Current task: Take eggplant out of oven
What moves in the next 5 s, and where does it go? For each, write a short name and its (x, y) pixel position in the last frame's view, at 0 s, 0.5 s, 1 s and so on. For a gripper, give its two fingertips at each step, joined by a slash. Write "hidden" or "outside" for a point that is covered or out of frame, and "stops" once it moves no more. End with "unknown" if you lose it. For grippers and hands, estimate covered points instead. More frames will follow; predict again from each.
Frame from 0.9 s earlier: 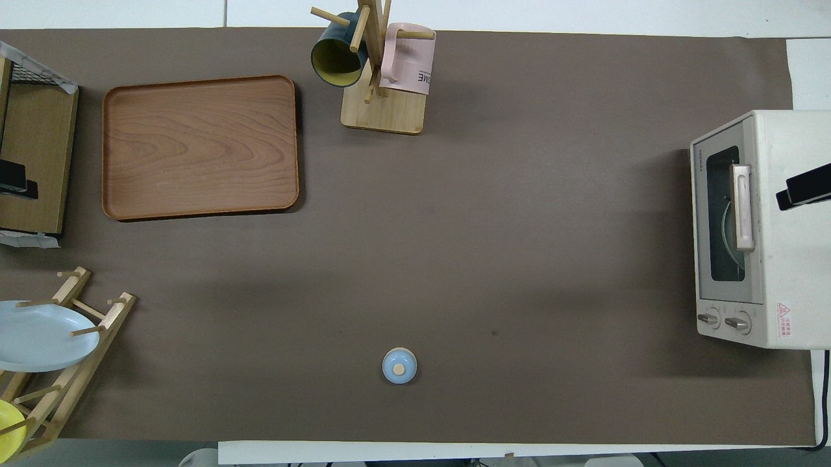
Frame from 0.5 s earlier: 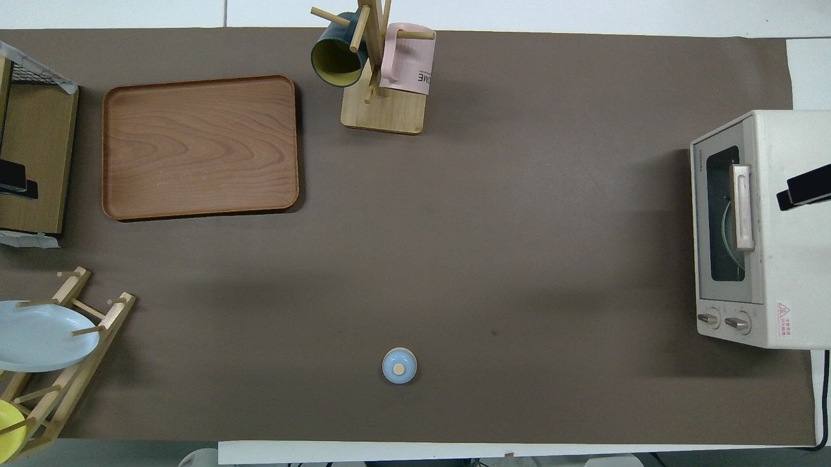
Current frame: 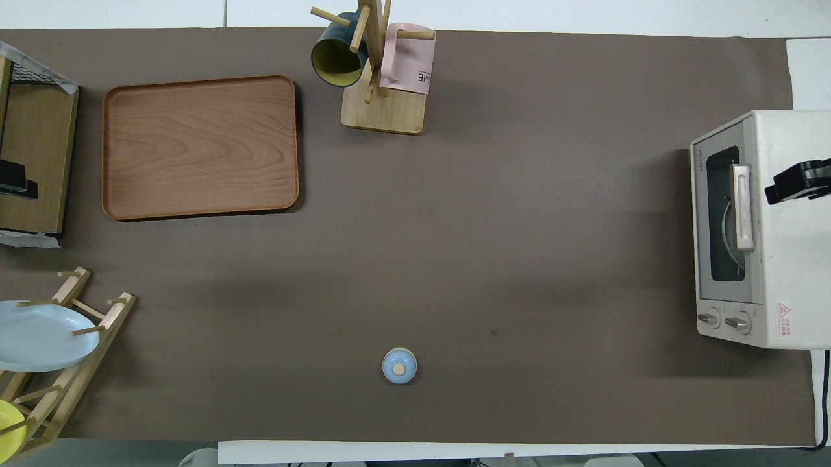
oven door with glass window: (726, 213) (726, 213) (726, 213) (706, 213) (665, 219) (654, 222) stops
light green plate: (730, 236) (730, 236) (730, 236) hidden (730, 236) (730, 236) (730, 236) hidden hidden hidden (430, 244)
dark purple eggplant: hidden hidden hidden hidden (728, 236) (728, 236) hidden hidden hidden hidden (435, 248)
robot's right gripper: (804, 187)/(768, 192) (758, 198)/(757, 198) (747, 204)/(747, 204) (726, 202)/(726, 202) (602, 188)/(602, 188) (606, 174)/(590, 173) (658, 218)/(624, 216) (668, 224)/(637, 225) (665, 228)/(658, 228) (616, 214)/(615, 214) (421, 226)/(420, 226)

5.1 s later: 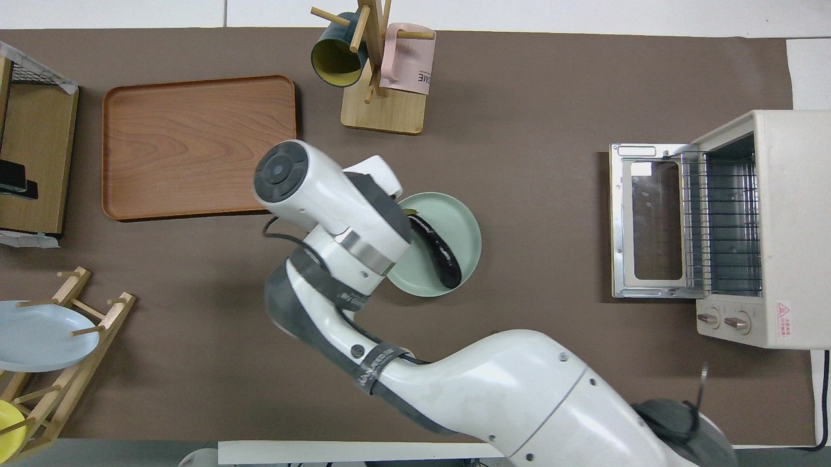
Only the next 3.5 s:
oven door with glass window: (654, 222) (654, 222) (654, 222) (654, 222) (654, 222) (678, 216) (714, 213) (725, 213)
light green plate: (430, 244) (396, 255) stops
dark purple eggplant: (435, 248) (396, 260) (385, 264) (384, 265) (386, 266) (358, 251) (230, 195) (187, 160)
robot's left gripper: (27, 190)/outside (34, 204)/outside (230, 222)/(171, 245) (392, 235)/(355, 266) (386, 247)/(374, 257) (370, 239)/(359, 246) (209, 167)/(196, 170) (191, 137)/(179, 139)
robot's right gripper: (382, 235)/(381, 235) (344, 230)/(330, 225) (491, 169)/(473, 165) (577, 202)/(577, 202) (600, 207)/(599, 207) (635, 196)/(634, 196) (734, 191)/(718, 194) (808, 178)/(747, 186)

